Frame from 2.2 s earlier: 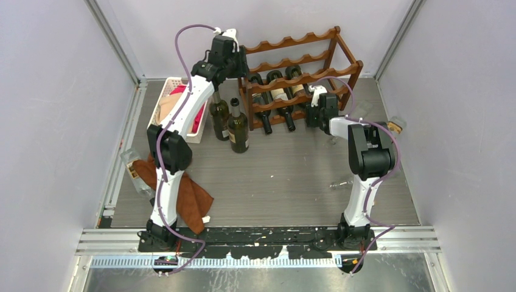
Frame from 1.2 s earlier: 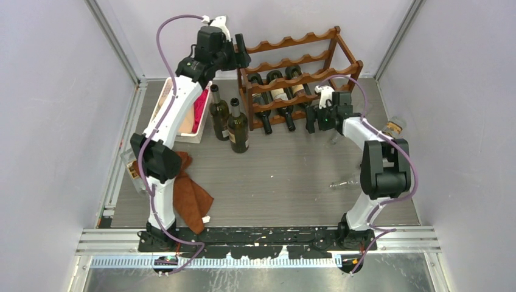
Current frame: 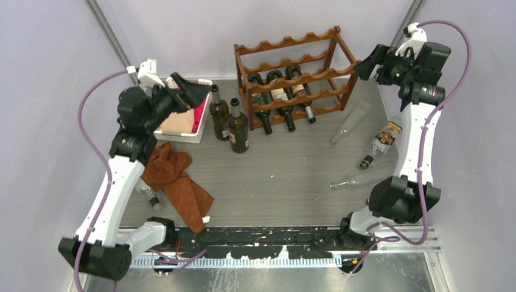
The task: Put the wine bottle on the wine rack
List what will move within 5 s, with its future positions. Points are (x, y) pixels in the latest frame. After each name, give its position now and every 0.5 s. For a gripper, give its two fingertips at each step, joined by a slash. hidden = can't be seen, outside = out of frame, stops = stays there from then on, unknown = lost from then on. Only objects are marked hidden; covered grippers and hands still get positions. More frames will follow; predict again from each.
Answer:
wooden wine rack: (296, 79) (296, 79) (296, 79) (296, 79) (296, 81) (295, 84) (293, 87) (291, 91) stops
dark wine bottle with white label: (281, 98) (281, 98) (281, 98) (281, 98) (280, 99) (279, 101) (277, 104) (276, 107) stops
dark wine bottle with silver neck: (301, 91) (301, 91) (301, 91) (301, 91) (300, 93) (300, 97) (299, 101) (297, 106) stops
robot's left gripper: (193, 91)/(210, 86) (184, 123)/(199, 115) (187, 120)/(201, 110) (191, 119)/(204, 109) (191, 119)/(204, 109) (192, 116)/(204, 107) (194, 109)/(207, 103) (207, 107)/(220, 109) (210, 100)/(226, 107) (217, 101)/(244, 110) (226, 104)/(245, 111)
robot's right gripper: (355, 67)/(377, 70) (355, 58)/(372, 65) (350, 62)/(362, 68) (354, 62)/(359, 64) (354, 65)/(359, 66) (354, 74)/(358, 76) (352, 81)/(356, 82) (348, 90)/(353, 92) (338, 99)/(357, 101) (327, 145)/(343, 134) (323, 150)/(337, 138)

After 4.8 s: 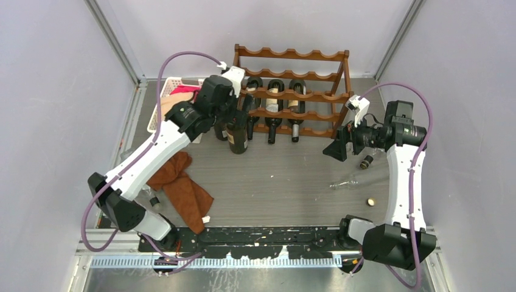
green wine bottle with brown and cream label: (237, 130) (238, 130) (240, 138) (262, 150) (279, 156) (282, 154) (286, 153) (287, 161) (287, 169) stops
robot's left gripper: (221, 105)/(246, 115) (233, 108)/(243, 111) (238, 115)/(245, 118) (262, 132)/(267, 134) (272, 124)/(277, 126) (272, 122)/(277, 123) (275, 118)/(280, 119) (260, 119)/(272, 121) (245, 147)/(254, 148) (261, 181)/(268, 184) (267, 187)/(271, 189)
robot's right gripper: (324, 151)/(338, 138) (323, 150)/(337, 138) (322, 161)/(330, 143) (309, 181)/(312, 155) (289, 174)/(297, 151) (278, 168)/(290, 148) (281, 168)/(291, 150) (293, 183)/(299, 162) (307, 187)/(303, 164) (307, 175)/(299, 154) (307, 173)/(299, 152)

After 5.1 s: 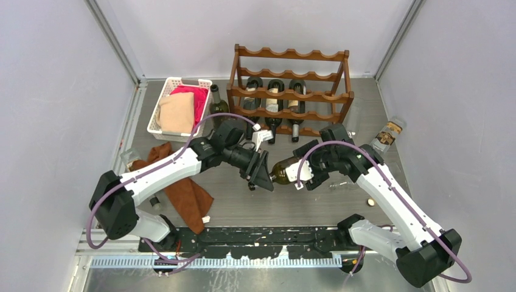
green wine bottle with brown and cream label: (289, 170) (289, 171) (284, 164) (279, 157) (290, 159) (300, 147) (305, 143) (309, 140) (316, 133) (320, 127) (321, 124)
robot's left gripper: (268, 186)/(273, 189) (272, 191)/(275, 192) (263, 191)/(266, 191) (259, 184)/(262, 185) (268, 180)/(273, 183) (281, 169)/(286, 171) (288, 170)/(294, 172) (293, 161)/(299, 163) (306, 156)/(313, 157) (314, 148)/(321, 148) (317, 143)/(327, 142)
robot's right gripper: (307, 173)/(299, 152) (308, 175)/(300, 153) (303, 177)/(300, 148) (302, 132)/(323, 111) (349, 82)/(369, 89) (344, 85)/(360, 95) (342, 82)/(356, 92) (337, 87)/(349, 97) stops

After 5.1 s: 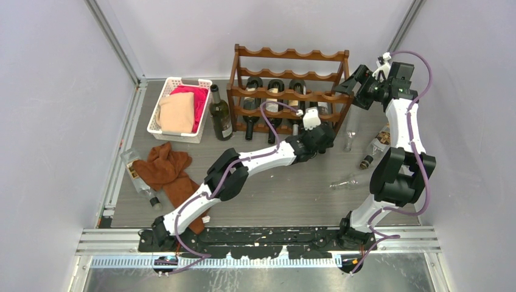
robot's left gripper: (315, 139)/(329, 137) (303, 144)/(323, 143) (290, 151)/(308, 159) (245, 147)/(264, 158) (229, 146)/(249, 154) (228, 147)/(248, 154) (227, 147)/(247, 154) (226, 148)/(247, 154) (228, 146)/(249, 152) (231, 143)/(252, 149) (235, 140)/(256, 147)
robot's right gripper: (334, 90)/(347, 100) (342, 92)/(356, 101) (336, 130)/(354, 131) (315, 154)/(330, 151) (314, 147)/(329, 145) (319, 150)/(327, 149) (318, 146)/(326, 147) (313, 144)/(320, 147) (314, 144)/(321, 147) (317, 139)/(323, 142) (317, 138)/(323, 142)

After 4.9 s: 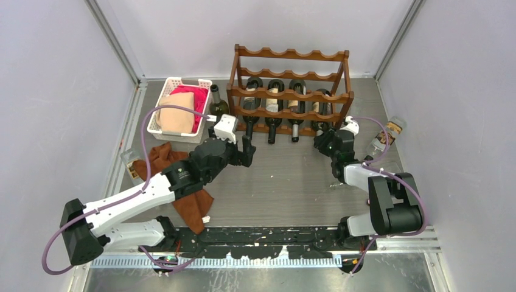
robot's left gripper: (233, 140)/(255, 147) (239, 139)/(259, 146) (242, 138)/(263, 146) (245, 139)/(265, 147) (245, 139)/(266, 147) (247, 139)/(267, 147) (248, 139)/(268, 147) (249, 139)/(269, 146) (249, 139)/(269, 146) (249, 139)/(269, 146) (248, 131)/(268, 139)
robot's right gripper: (317, 139)/(323, 142) (317, 138)/(323, 142) (320, 139)/(325, 143) (321, 139)/(326, 143) (320, 140)/(325, 144) (321, 145)/(326, 152) (321, 146)/(326, 151) (320, 146)/(325, 151) (322, 140)/(326, 146) (317, 134)/(326, 145) (312, 137)/(326, 149)

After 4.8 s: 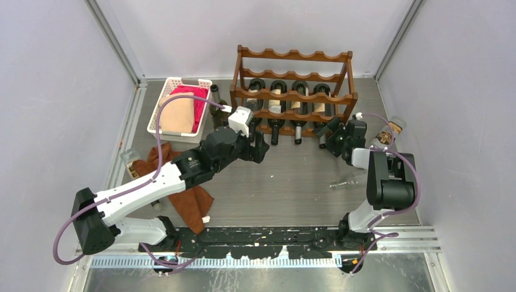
robot's left gripper: (249, 138)/(268, 145) (247, 124)/(267, 132) (240, 130)/(259, 137) (238, 128)/(258, 135) (236, 95)/(260, 96) (244, 28)/(263, 10) (238, 26)/(255, 2) (224, 87)/(250, 88) (216, 152)/(238, 159) (239, 162)/(255, 166) (252, 164)/(265, 170)
robot's right gripper: (313, 132)/(325, 145) (313, 140)/(330, 149) (321, 152)/(324, 154) (323, 157)/(324, 158) (325, 140)/(326, 141) (326, 148)/(328, 149) (325, 152)/(329, 154) (333, 149)/(347, 145) (331, 166)/(349, 155) (335, 168)/(355, 159) (350, 153)/(373, 153)

